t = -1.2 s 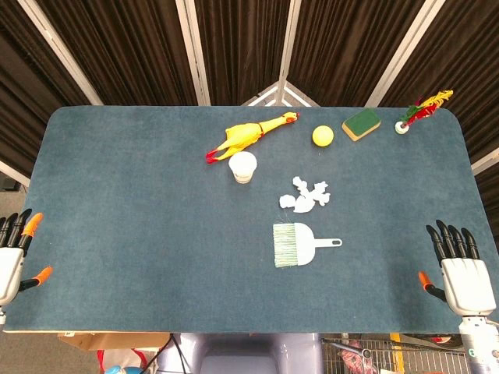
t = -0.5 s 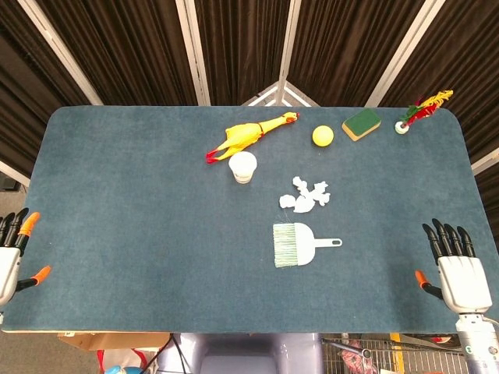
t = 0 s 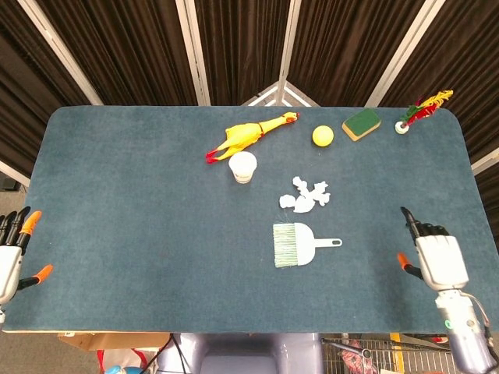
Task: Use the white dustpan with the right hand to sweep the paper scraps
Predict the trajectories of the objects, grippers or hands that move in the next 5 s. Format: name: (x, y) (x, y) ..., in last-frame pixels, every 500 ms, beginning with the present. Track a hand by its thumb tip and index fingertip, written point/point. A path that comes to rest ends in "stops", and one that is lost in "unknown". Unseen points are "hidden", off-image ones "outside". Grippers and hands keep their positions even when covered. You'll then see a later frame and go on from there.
white hand brush with green bristles: (302, 245) (302, 245) (302, 245) (302, 245) (301, 244) (299, 244) (293, 224) (290, 205) (306, 193) (335, 181) (333, 174)
small white paper scrap: (300, 185) (300, 185) (300, 185) (300, 185) (300, 185) (300, 185) (300, 185) (300, 185) hidden (309, 176) hidden
crumpled white paper scrap: (320, 193) (320, 193) (320, 193) (320, 193) (320, 193) (320, 193) hidden hidden hidden hidden (348, 185)
long white paper scrap: (297, 203) (297, 203) (297, 203) (297, 203) (297, 203) (297, 203) (297, 203) (297, 203) (299, 202) (312, 196) (326, 196)
right robot hand: (399, 254)/(402, 207) (353, 247)/(350, 218) (331, 251)/(329, 230) (328, 252)/(325, 233) (327, 250)/(324, 233) (325, 248)/(324, 233) (319, 226)/(317, 211) (314, 207)/(312, 192) (328, 197)/(324, 185) (360, 187)/(356, 170) (359, 179)/(355, 159)

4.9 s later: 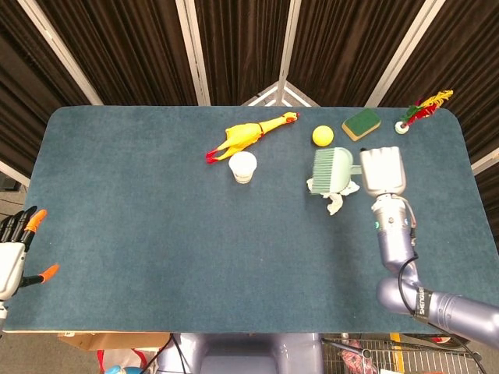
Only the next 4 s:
white hand brush with green bristles: (339, 171) (327, 183) (356, 180) (381, 175) (370, 179) (337, 221) (310, 249) (328, 219) (327, 217)
crumpled white paper scrap: (349, 185) (346, 185) hidden (368, 195) hidden (360, 173) stops
long white paper scrap: (326, 196) (328, 196) (338, 190) (352, 185) (350, 194) stops
right robot hand: (366, 176)/(363, 156) (350, 187)/(347, 168) (377, 185)/(373, 169) (402, 181)/(398, 163) (398, 187)/(395, 165) (365, 226)/(365, 208) (338, 252)/(337, 235) (367, 254)/(363, 220) (409, 256)/(405, 210)

